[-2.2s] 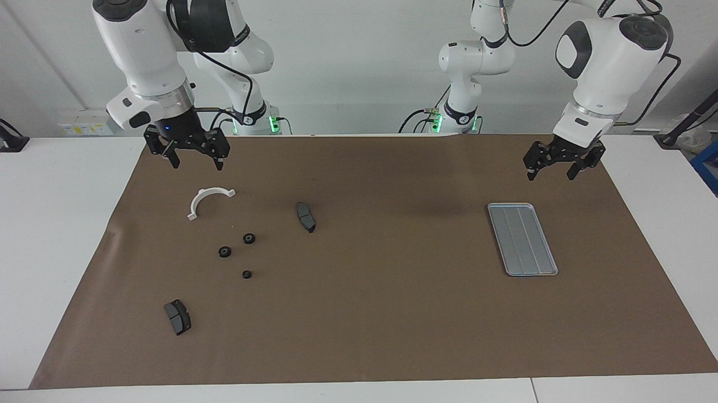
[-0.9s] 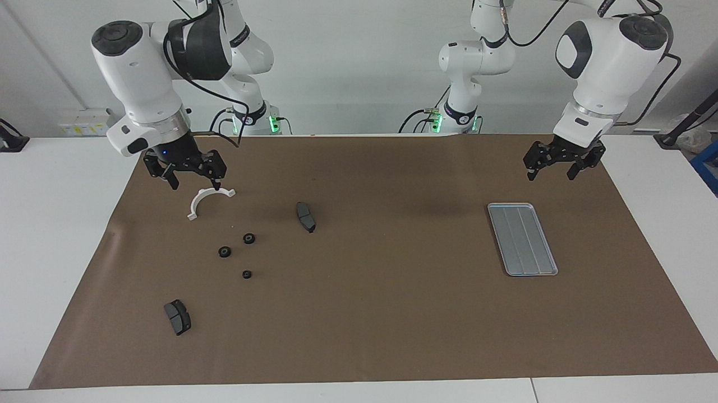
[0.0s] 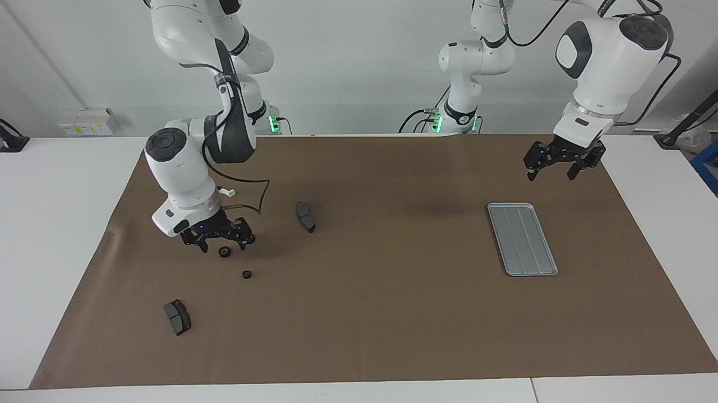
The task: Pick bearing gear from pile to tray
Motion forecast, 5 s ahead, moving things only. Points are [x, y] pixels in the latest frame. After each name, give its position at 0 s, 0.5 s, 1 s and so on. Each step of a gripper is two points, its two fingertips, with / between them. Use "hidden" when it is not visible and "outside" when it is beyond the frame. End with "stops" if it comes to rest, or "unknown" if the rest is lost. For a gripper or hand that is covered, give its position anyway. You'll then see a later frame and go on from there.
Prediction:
small black bearing gear: [247, 274] [247, 274] [247, 274] [247, 274] [250, 275] [293, 260] [343, 245] [380, 236] [390, 233] stops
robot's left gripper: [535, 177]/[572, 176] [535, 177]/[572, 176] [535, 177]/[572, 176] [533, 177]/[570, 176] [532, 176]/[568, 175] [524, 181]/[561, 180] [486, 192]/[521, 190] [489, 198]/[524, 196] [486, 206]/[520, 203] stops
robot's right gripper: [206, 250]/[241, 248] [226, 268]/[260, 265] [232, 276]/[261, 273] [240, 277]/[254, 276] [244, 278]/[252, 277] [288, 262]/[296, 262] [341, 247]/[350, 246] [376, 239]/[384, 238] [386, 238]/[394, 237] [386, 239]/[394, 238] [373, 239]/[404, 235]

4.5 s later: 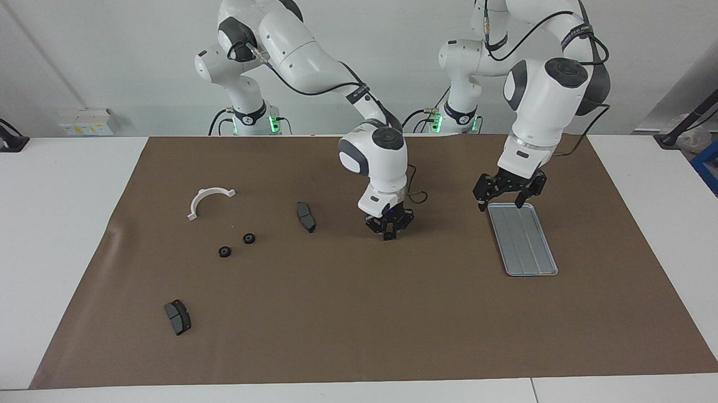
black bearing gear: [249, 238] [249, 238] [249, 238] [249, 238] [249, 238] [249, 238] [249, 238] [250, 238] [258, 239] [278, 239] [294, 238]
robot's left gripper: [485, 208]/[519, 205] [483, 209]/[517, 205] [438, 219]/[470, 215] [380, 242]/[410, 235] [382, 256]/[409, 250] [383, 256]/[407, 250] [384, 251]/[404, 246] [382, 247]/[398, 243] stops
robot's right gripper: [386, 239]/[394, 238] [372, 239]/[403, 235] [313, 245]/[347, 245] [259, 242]/[292, 243] [231, 242]/[262, 241] [234, 235]/[265, 234] [236, 238]/[261, 237] [243, 239]/[255, 238] [249, 242]/[261, 241] [272, 242]/[284, 240] [290, 240]/[302, 239]

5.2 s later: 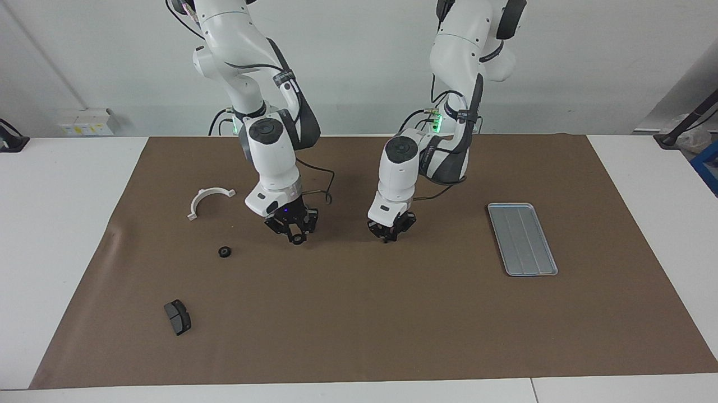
small black bearing gear: [388, 236] [388, 236] [433, 250] [513, 250] [529, 239] stops
black bearing gear: [297, 238] [301, 237] [327, 234] [364, 230] [380, 232] [380, 234] stops
robot's left gripper: [385, 242]/[393, 240] [386, 242]/[393, 240] [432, 261]/[440, 258] [529, 254]/[536, 252] [529, 245]/[542, 242] [502, 251]/[523, 246] [394, 235]/[416, 231] [372, 239]/[393, 236] [374, 243]/[392, 240] stops
robot's right gripper: [291, 240]/[303, 239] [295, 240]/[307, 238] [318, 238]/[329, 236] [365, 231]/[377, 230] [374, 235]/[387, 233] [356, 241]/[387, 237] [288, 248]/[322, 248] [240, 250]/[274, 249] [214, 253]/[247, 251] [206, 251]/[237, 248] [216, 255]/[230, 254]

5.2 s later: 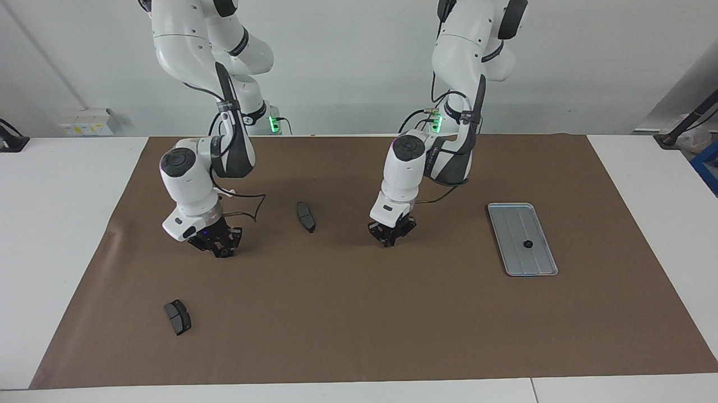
black bearing gear: [387, 240] [389, 239] [383, 236] [390, 239] [410, 248] [453, 251] [522, 243] [514, 230] [507, 230] stops
black bearing gear: [224, 252] [243, 251] [265, 249] [269, 248] [279, 245] [306, 239] [357, 229] [377, 235] stops
robot's left gripper: [384, 246]/[391, 245] [389, 247]/[397, 245] [377, 241]/[391, 238] [379, 240]/[390, 237] [380, 240]/[390, 238] [461, 264]/[471, 260] [530, 248]/[541, 246] [513, 234]/[523, 231] [506, 235]/[519, 232] [495, 242]/[517, 237] [401, 235]/[425, 231]
robot's right gripper: [217, 255]/[229, 254] [234, 256]/[246, 255] [260, 251]/[273, 251] [259, 252]/[271, 251] [261, 251]/[274, 251] [296, 243]/[308, 242] [358, 232]/[370, 231] [371, 238]/[383, 237] [357, 242]/[387, 240] [299, 246]/[334, 250] [233, 221]/[271, 227]

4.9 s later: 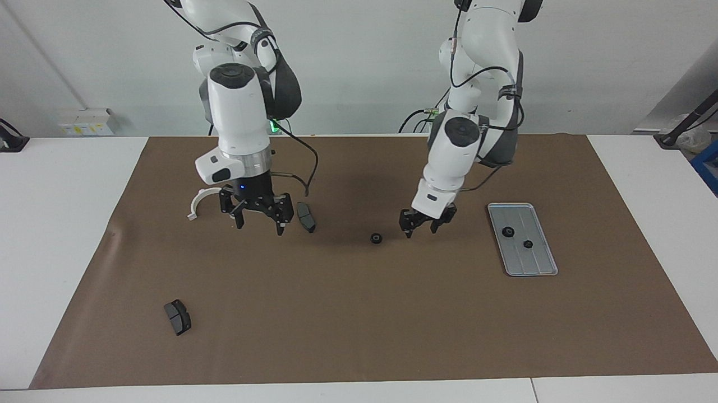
black bearing gear: [376, 238] [376, 238] [376, 238] [376, 238] [376, 238] [376, 238] [378, 239] [401, 245] [488, 259] [542, 240] [533, 225]
robot's left gripper: [411, 237]/[434, 232] [370, 240]/[392, 238] [371, 249]/[392, 246] [368, 246]/[388, 245] [367, 245]/[385, 244] [369, 244]/[384, 243] [370, 243]/[381, 243] [392, 252]/[404, 250] [494, 264]/[506, 263] [548, 243]/[560, 243] [534, 230]/[545, 231]
robot's right gripper: [241, 226]/[278, 232] [184, 175]/[224, 178] [171, 159]/[211, 163] stops

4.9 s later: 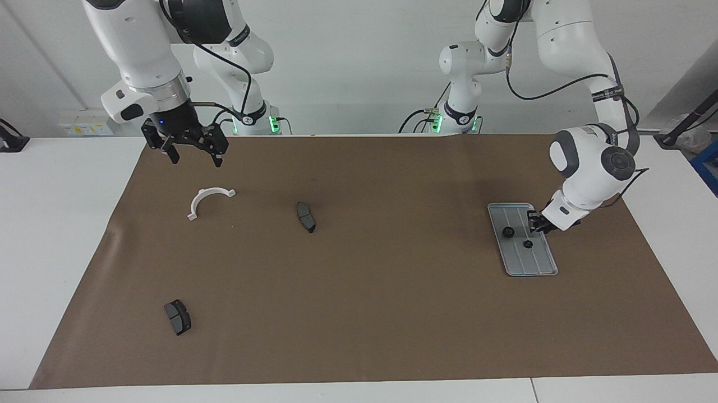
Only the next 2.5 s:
robot's left gripper: [535, 231]/[546, 231] [524, 229]/[535, 229] [522, 229]/[550, 231] [545, 210]/[579, 212] [554, 172]/[591, 173] [551, 171]/[589, 171]

